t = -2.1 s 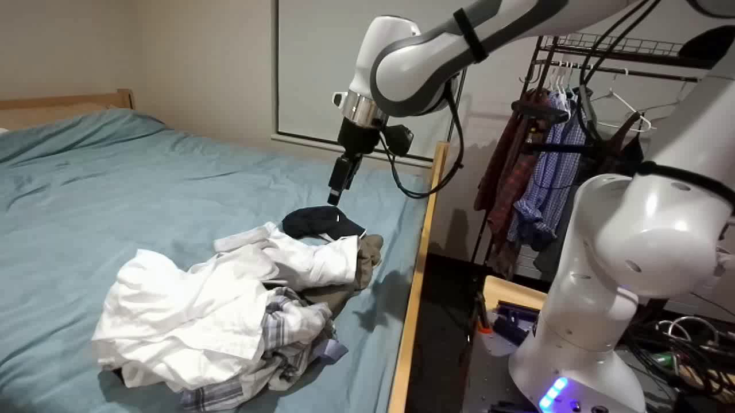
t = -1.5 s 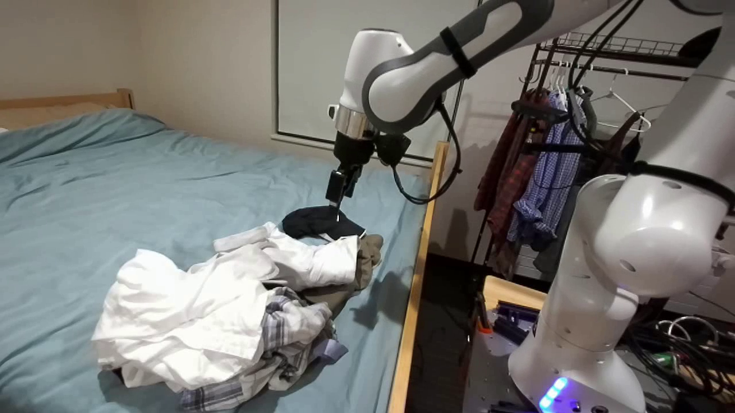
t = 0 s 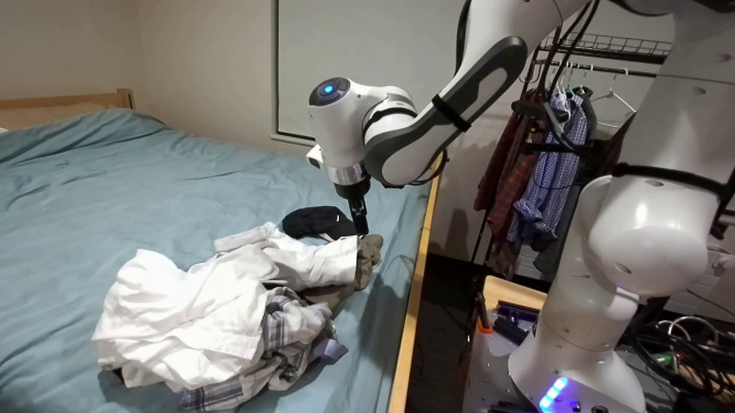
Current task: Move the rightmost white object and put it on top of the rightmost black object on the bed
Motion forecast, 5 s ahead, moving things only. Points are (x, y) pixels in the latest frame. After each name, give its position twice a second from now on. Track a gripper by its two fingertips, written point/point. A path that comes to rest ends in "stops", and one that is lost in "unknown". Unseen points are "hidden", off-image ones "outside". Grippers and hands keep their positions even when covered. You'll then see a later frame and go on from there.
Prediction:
small white garment: (287, 255) (287, 255) (287, 255) (287, 255) (287, 255) (284, 254) (280, 254) (278, 252) (271, 237) (261, 204) (280, 174)
gripper: (359, 203)/(363, 231) (353, 206)/(364, 233) (341, 238)/(361, 260) (342, 246)/(365, 266) (329, 261)/(348, 284) (317, 252)/(326, 279) (312, 253)/(314, 273) (311, 263)/(312, 270) (308, 242)/(307, 247) (300, 168)/(297, 173) (315, 100)/(310, 104)

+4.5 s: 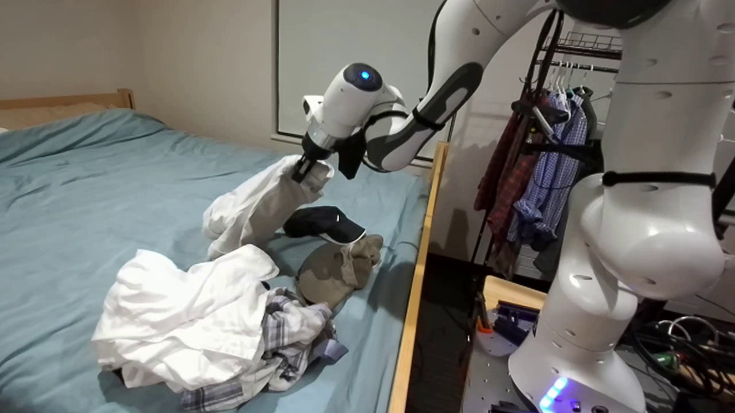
small white garment: (260, 206) (279, 176) (298, 146) (301, 148) (296, 153) (292, 184) (292, 205) (307, 214) (320, 220) (325, 227) (327, 235)
gripper: (300, 174)/(297, 179) (314, 103)/(309, 107) (338, 96)/(333, 99) (327, 111)/(322, 114) (319, 114)/(314, 118) (314, 146)/(310, 150) (315, 193)/(312, 197) (341, 214)/(339, 219) (362, 228)/(361, 233) (363, 241)/(365, 254) (357, 255)/(367, 278)

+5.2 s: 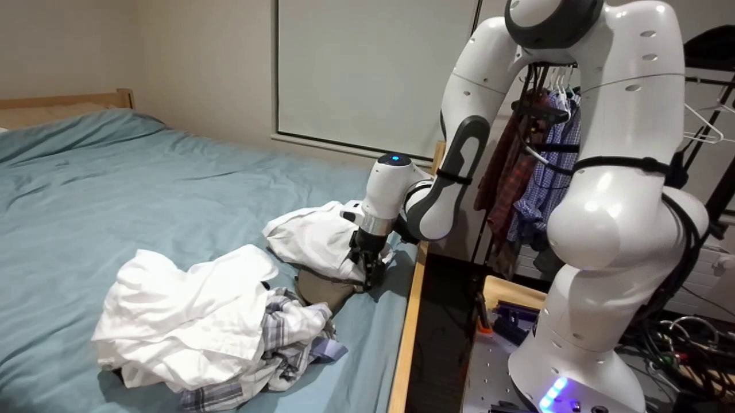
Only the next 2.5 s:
gripper: (354, 265)/(366, 288) (340, 243)/(342, 259) (339, 193)/(331, 202) (351, 182)/(342, 189) (343, 178)/(335, 185) (343, 200)/(341, 207)

